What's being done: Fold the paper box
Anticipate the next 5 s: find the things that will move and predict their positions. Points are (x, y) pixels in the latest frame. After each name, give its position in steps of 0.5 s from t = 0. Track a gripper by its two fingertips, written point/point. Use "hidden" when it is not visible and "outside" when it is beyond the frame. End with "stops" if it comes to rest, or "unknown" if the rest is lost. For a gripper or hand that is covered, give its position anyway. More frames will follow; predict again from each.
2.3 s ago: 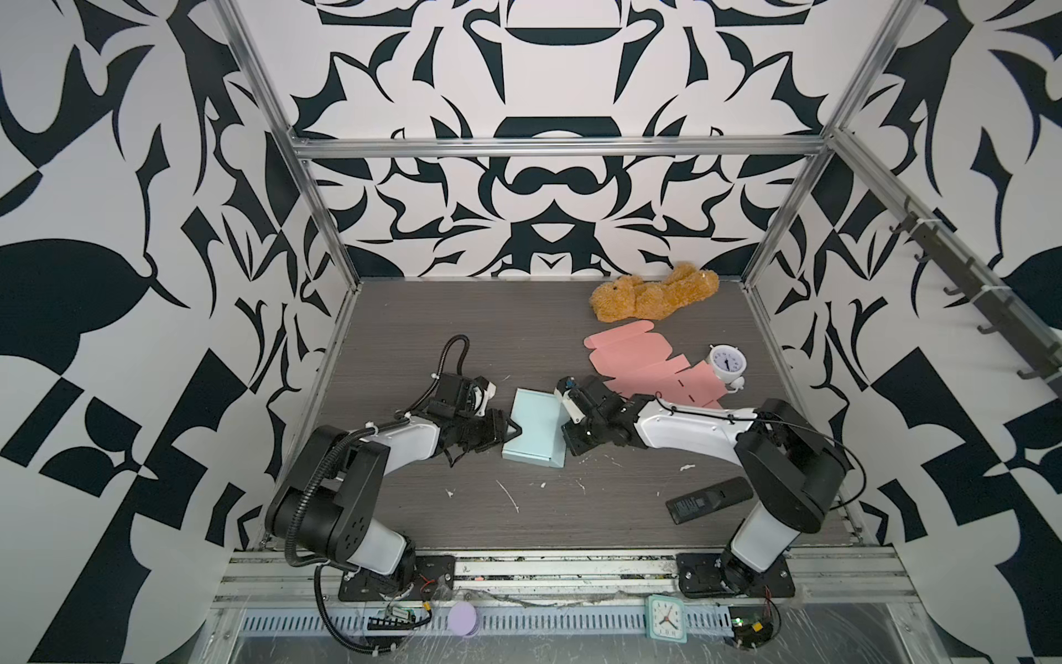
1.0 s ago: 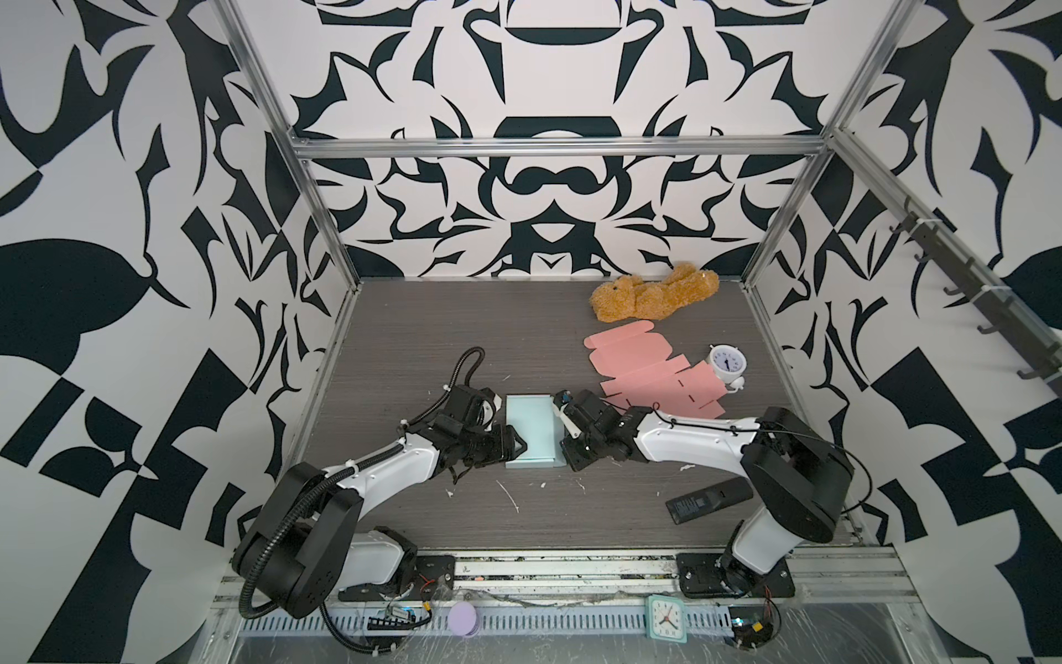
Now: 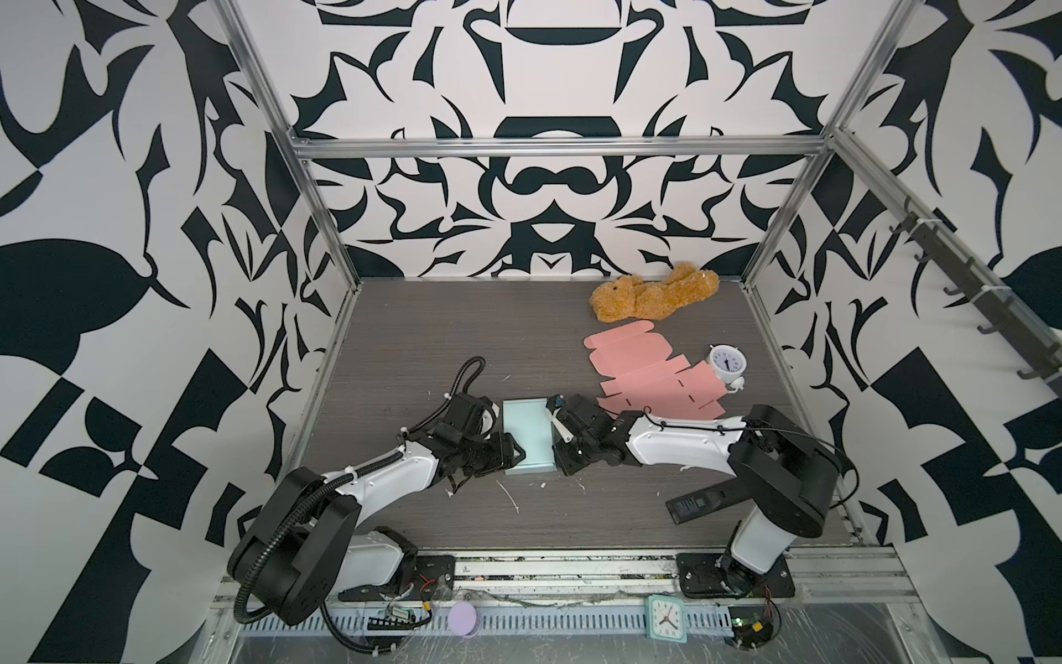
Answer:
robot's left gripper: (506, 462)/(526, 456) (504, 466)/(523, 459) (502, 465)/(525, 458) (495, 455)/(519, 448) (494, 429)/(517, 422) (499, 426)/(520, 418) (504, 421)/(523, 413) (506, 422)/(525, 414) (506, 421)/(525, 413) (500, 424)/(525, 415) (494, 447)/(520, 440)
robot's right gripper: (555, 459)/(559, 456) (551, 461)/(556, 459) (554, 462)/(559, 459) (559, 438)/(563, 436) (556, 430)/(559, 428) (551, 419)/(555, 417) (551, 416)/(554, 415) (549, 416)/(552, 415) (550, 417)/(552, 416) (558, 429)/(561, 427) (564, 454)/(568, 452)

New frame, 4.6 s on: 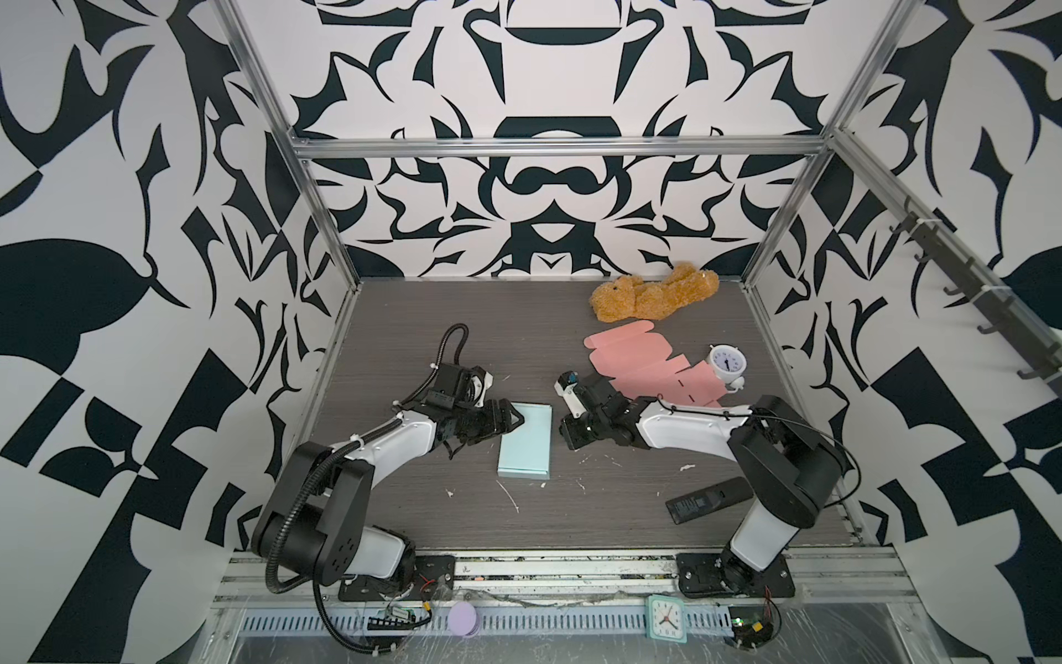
robot's left gripper: (498, 429)/(523, 421) (494, 452)/(519, 444) (496, 460)/(520, 452) (501, 462)/(525, 455) (503, 460)/(526, 454) (503, 461)/(526, 454) (501, 450)/(526, 442) (495, 451)/(523, 446) (503, 468)/(531, 465) (510, 473)/(538, 470) (514, 469)/(540, 466)
robot's right gripper: (560, 431)/(564, 430) (564, 459)/(567, 457) (558, 471)/(562, 469) (553, 474)/(556, 472) (552, 474)/(555, 472) (552, 474)/(555, 473) (557, 476)/(566, 469) (544, 433)/(566, 415) (534, 414)/(557, 399) stops

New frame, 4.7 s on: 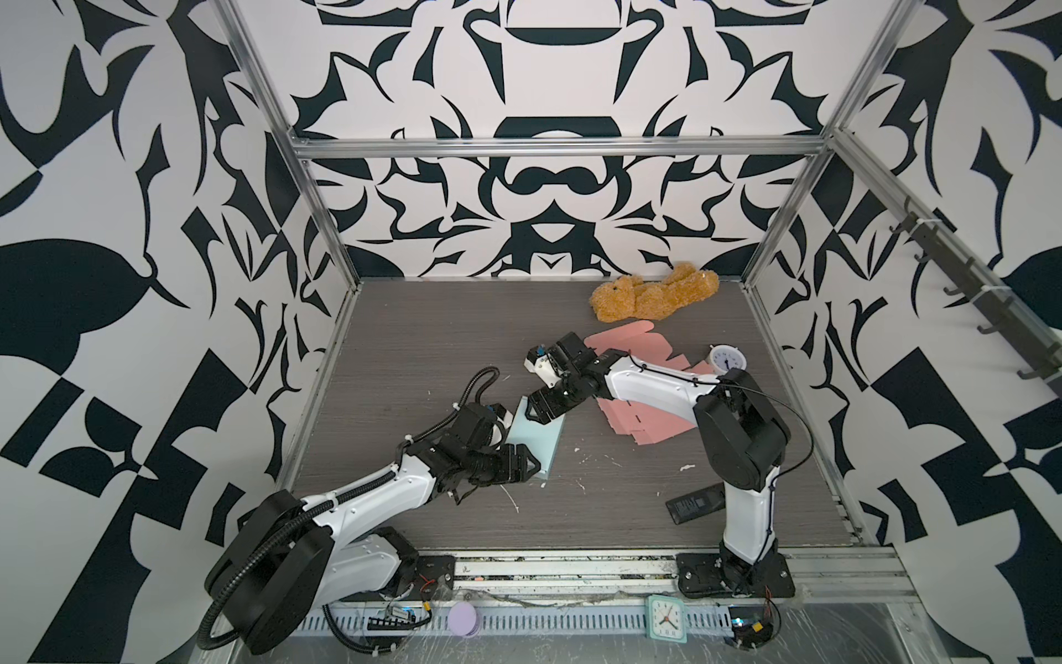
light blue paper box: (534, 437) (535, 433) (536, 426) (532, 407) (519, 387) (512, 373) (505, 361) (501, 358) stops
robot's left gripper: (512, 471)/(539, 467) (514, 469)/(540, 465) (505, 456)/(529, 450) (495, 424)/(516, 417) (486, 397)/(505, 388) (481, 381)/(499, 371) (475, 358)/(492, 349) (471, 358)/(488, 348) (470, 357)/(488, 346) (464, 358)/(489, 341) (451, 360)/(480, 344)
robot's right gripper: (527, 416)/(550, 402) (531, 419)/(554, 406) (534, 418)/(557, 406) (531, 406)/(554, 395) (522, 387)/(545, 378) (518, 375)/(540, 367) (512, 369)/(535, 362) (507, 362)/(530, 356) (504, 361)/(529, 355) (506, 356)/(536, 350) (533, 363)/(566, 350)

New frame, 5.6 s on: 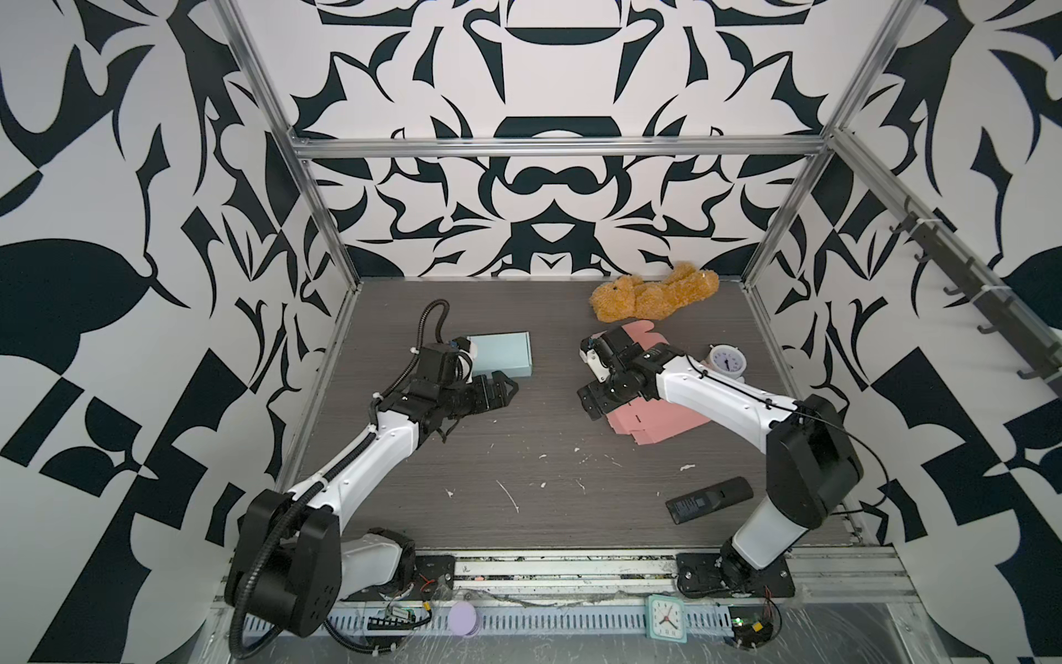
flat pink box blank: (654, 383) (654, 383) (654, 383) (654, 383) (652, 382) (642, 377) (612, 373) (573, 384) (545, 407) (537, 431) (536, 445)
robot's left gripper: (484, 397)/(517, 388) (501, 425)/(538, 418) (496, 426)/(534, 419) (496, 427)/(533, 420) (494, 428)/(532, 421) (491, 428)/(529, 421) (463, 411)/(496, 395) (442, 406)/(469, 385) (428, 392)/(454, 370) (428, 395)/(456, 376) (444, 411)/(471, 394)
robot's right gripper: (585, 407)/(617, 389) (594, 421)/(618, 402) (604, 416)/(617, 405) (611, 414)/(618, 408) (616, 409)/(618, 408) (625, 400)/(626, 400) (625, 395)/(626, 394) (603, 411)/(603, 410) (576, 442)/(577, 441) (564, 479)/(564, 478) (566, 492)/(566, 491)

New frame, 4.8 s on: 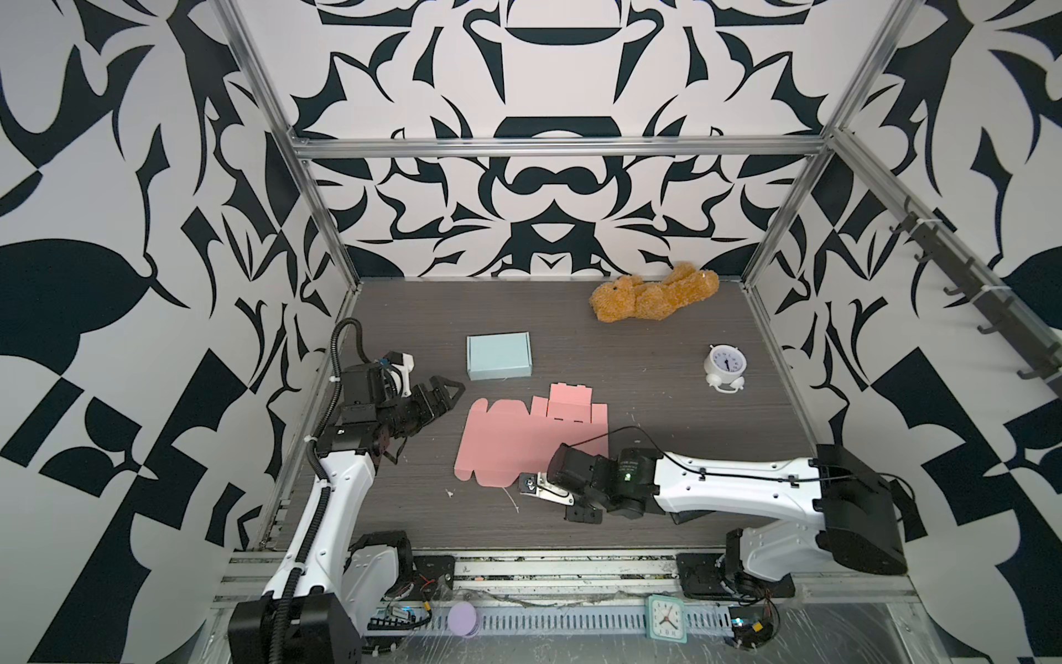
robot's left gripper: (437, 406)/(464, 388) (456, 417)/(483, 401) (465, 418)/(492, 405) (486, 425)/(515, 417) (515, 441)/(543, 440) (525, 454)/(545, 453) stops
robot's right gripper: (564, 490)/(564, 489) (566, 492)/(567, 483) (557, 491)/(567, 451) (563, 451)/(591, 420) (596, 436)/(626, 431) (602, 443)/(628, 444) (601, 447)/(622, 450) (596, 442)/(616, 445) (594, 444)/(605, 448) stops

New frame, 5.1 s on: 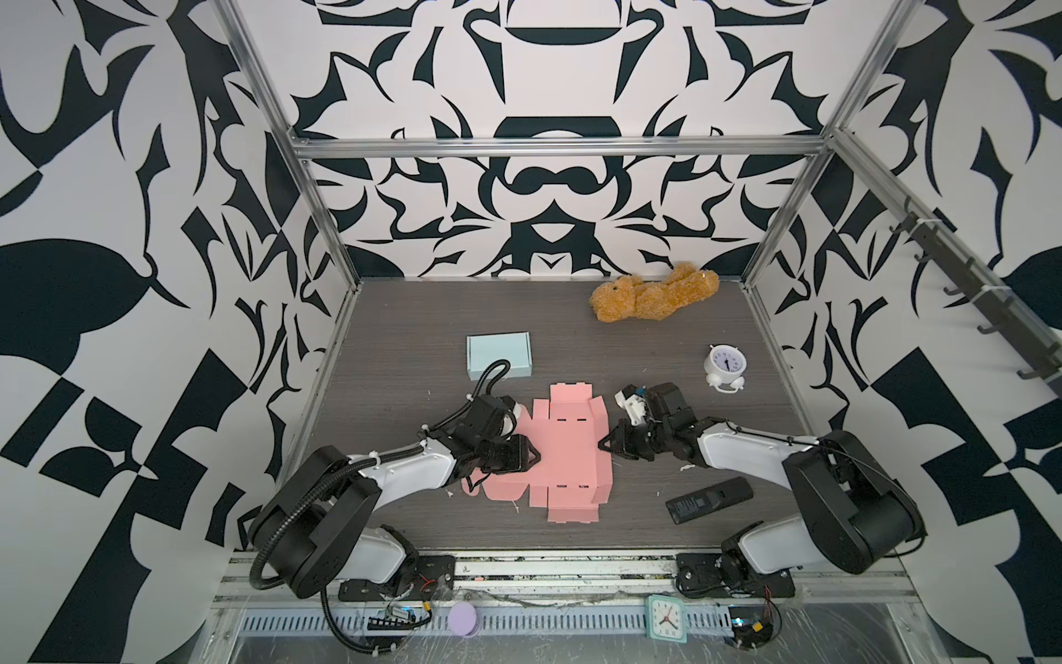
flat pink box blank: (543, 450) (545, 448) (548, 447) (551, 447) (557, 451) (561, 457) (560, 458) (559, 460) (559, 464) stops
robot's left gripper: (526, 459)/(540, 457) (521, 459)/(535, 457) (518, 465)/(532, 463) (518, 464)/(532, 462) (537, 431)/(549, 429) (566, 390)/(567, 389) (575, 379)/(576, 379) (586, 383)/(587, 383) (591, 396)/(592, 396) (596, 406)/(597, 405) (550, 413)/(552, 412)

